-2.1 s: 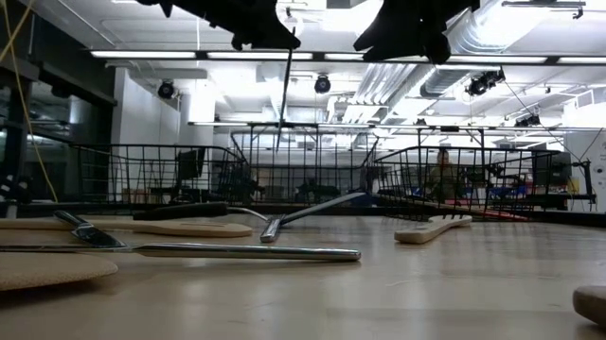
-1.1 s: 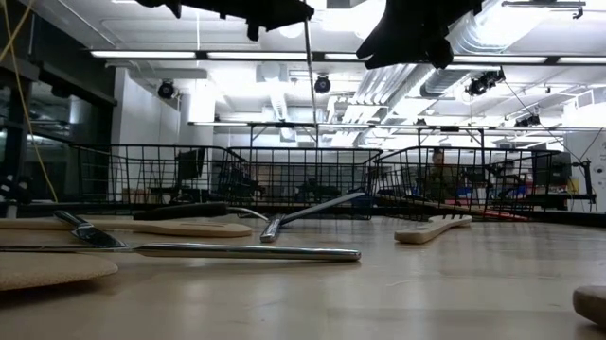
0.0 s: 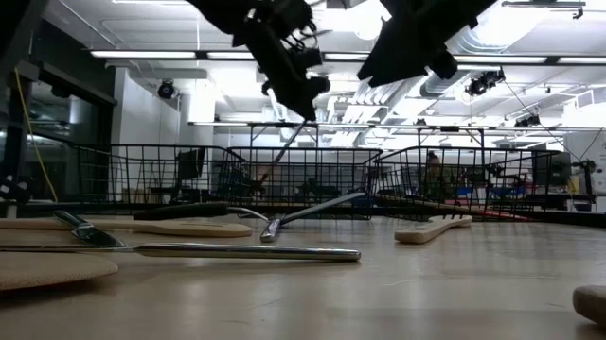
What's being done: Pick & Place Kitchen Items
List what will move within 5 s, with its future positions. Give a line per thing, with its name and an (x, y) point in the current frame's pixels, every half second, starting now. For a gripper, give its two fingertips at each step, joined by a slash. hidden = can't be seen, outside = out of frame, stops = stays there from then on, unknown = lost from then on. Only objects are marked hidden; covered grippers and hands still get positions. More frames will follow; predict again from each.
slim metal utensil: (282, 153) (285, 166) (287, 179) (283, 183) (281, 190) (280, 202) (282, 212) stops
robot's left gripper: (309, 121)/(311, 121) (318, 145)/(320, 145) (317, 154)/(319, 154) (313, 155)/(315, 155) (317, 170)/(319, 170) (316, 180)/(320, 180) (317, 163)/(321, 163) (307, 126)/(310, 124) (268, 103)/(269, 98) (241, 101)/(240, 97) (214, 110)/(213, 108)
robot's right gripper: (363, 77)/(372, 84) (389, 95)/(399, 100) (399, 76)/(410, 82) (401, 78)/(413, 84) (401, 77)/(412, 83) (401, 78)/(413, 84) (402, 78)/(413, 84) (403, 80)/(415, 86) (405, 82)/(416, 88) (407, 83)/(418, 89) (414, 75)/(424, 84)

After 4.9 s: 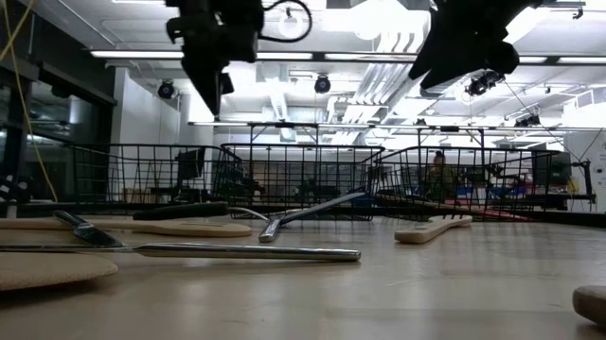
metal table knife: (272, 228) (272, 228) (272, 228) (272, 228) (274, 227) (284, 227) (282, 227) (282, 227) (283, 227) stops
robot's left gripper: (213, 110)/(212, 109) (195, 123)/(191, 123) (235, 144)/(226, 146) (289, 165)/(256, 183) (302, 197)/(272, 211) (307, 203)/(278, 215) (299, 207)/(270, 217) (299, 223)/(268, 234) (285, 236)/(268, 241) (273, 240)/(265, 243) (270, 241)/(265, 243)

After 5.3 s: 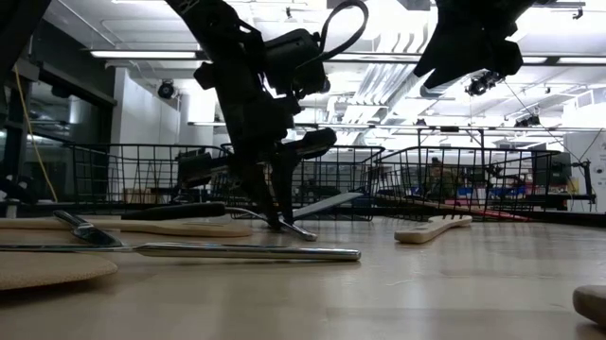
metal table knife: (290, 228) (291, 228) (289, 228) (288, 228) (288, 228) (288, 228) (287, 228) (284, 228) (284, 228) (279, 224) (266, 201)
black-handled metal utensil: (197, 212) (197, 212) (197, 212) (197, 212) (197, 212) (197, 212) (196, 212) (194, 212) (193, 212) (189, 212) (185, 212)
grey spatula: (313, 208) (313, 208) (313, 208) (313, 208) (313, 208) (313, 208) (312, 208) (309, 208) (308, 208) (305, 208) (298, 209)
robot's left gripper: (270, 241)/(265, 243) (271, 237)/(266, 238) (279, 212)/(279, 213) (276, 203)/(275, 203) (282, 203)/(264, 205) (300, 214)/(266, 219) (273, 233)/(255, 233) (259, 248)/(253, 248) (259, 246)/(253, 246) (256, 220)/(251, 219) (259, 191)/(259, 191)

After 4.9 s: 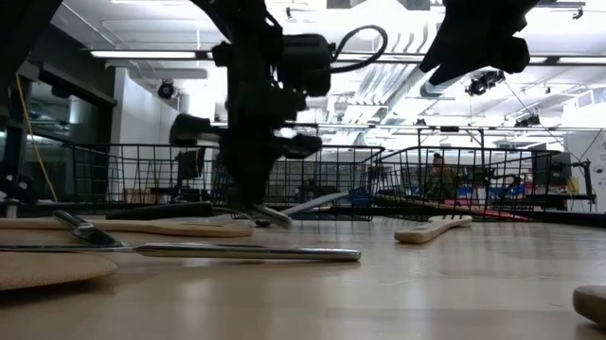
metal table knife: (263, 212) (278, 157) (297, 124) (315, 117) (310, 120) (305, 128) (303, 151) (305, 166) (305, 171) (303, 180) (301, 194)
robot's left gripper: (253, 198)/(253, 198) (278, 149)/(277, 149) (299, 118)/(298, 118) (320, 114)/(320, 114) (317, 120)/(317, 120) (313, 122)/(313, 122) (311, 153)/(311, 153) (312, 164)/(312, 164) (309, 167)/(309, 167) (305, 182)/(305, 182) (302, 199)/(302, 199)

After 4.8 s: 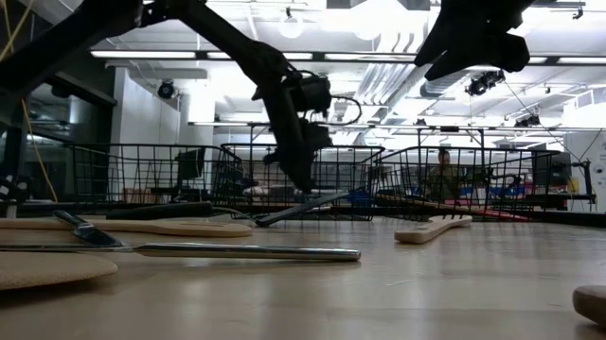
metal table knife: (301, 193) (301, 196) (300, 200) (300, 201) (300, 201) (300, 202) (302, 206) (305, 213) stops
robot's left gripper: (304, 193)/(304, 193) (303, 199)/(303, 199) (302, 198)/(302, 198) (301, 198)/(301, 198) (301, 198)/(301, 198) (299, 199)/(300, 199) (297, 199)/(302, 199) (301, 178)/(302, 178) (301, 133)/(301, 133) (273, 111)/(273, 111) (247, 44)/(247, 44)
robot's right gripper: (418, 65)/(428, 77) (419, 65)/(428, 77) (419, 65)/(428, 77) (419, 65)/(428, 77) (417, 64)/(427, 76) (417, 64)/(427, 76) (418, 64)/(427, 76) (418, 64)/(427, 76) (419, 64)/(428, 77) (435, 77)/(443, 88) (539, 56)/(533, 81)

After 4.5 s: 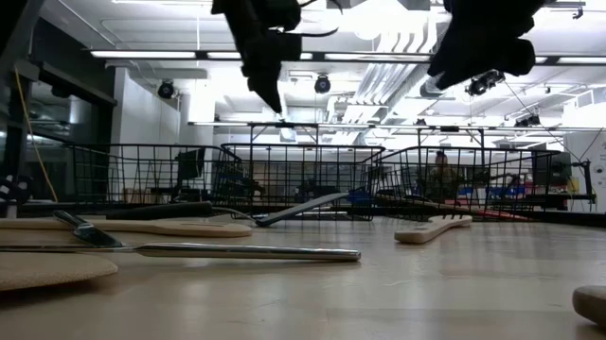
wooden utensil with hanging hole: (592, 304) (592, 304) (592, 304) (592, 304) (592, 304) (592, 304) (592, 304) (592, 304) (590, 304) (578, 302) (549, 285)
robot's left gripper: (276, 111)/(276, 111) (248, 49)/(248, 49) (213, 55)/(213, 55) (202, 62)/(202, 62) stops
robot's right gripper: (432, 75)/(440, 87) (531, 63)/(527, 86) outside outside outside outside outside outside outside outside outside

